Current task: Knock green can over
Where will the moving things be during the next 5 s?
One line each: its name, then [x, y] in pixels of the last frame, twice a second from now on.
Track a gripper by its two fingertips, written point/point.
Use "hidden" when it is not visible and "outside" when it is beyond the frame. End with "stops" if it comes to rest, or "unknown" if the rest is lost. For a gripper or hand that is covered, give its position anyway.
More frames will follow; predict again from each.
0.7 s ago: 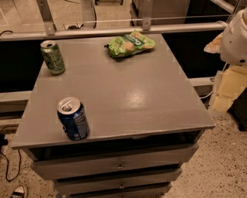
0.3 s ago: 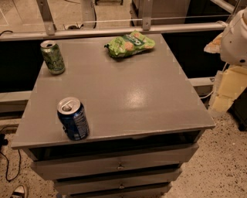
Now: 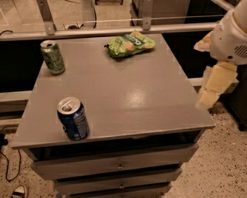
green can: [53, 58] [53, 58] [53, 58] [53, 58] [53, 58] [53, 58] [53, 58] [53, 58] [53, 58] [58, 55] [72, 48]
robot gripper: [201, 108]/[195, 48] [155, 84]/[156, 34] [128, 73]/[134, 28] [110, 69]/[121, 27] [93, 65]/[108, 26] [78, 66]/[94, 30] [63, 67]/[80, 34] [49, 69]/[65, 39] [46, 66]/[56, 45] [51, 61]/[57, 47] [66, 54]/[72, 41]

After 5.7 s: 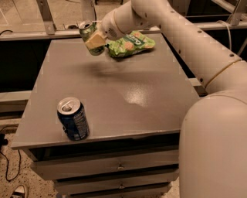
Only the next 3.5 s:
green can: [92, 38] [101, 45] [102, 56] [99, 67] [94, 72] [92, 76] [86, 80] [86, 82]
robot gripper: [87, 45]/[92, 32] [97, 52]/[100, 38] [100, 63]/[101, 49] [98, 74]/[98, 59] [95, 80]/[92, 64] [92, 85]/[90, 68] [93, 91]/[85, 67] [99, 89]/[93, 58]

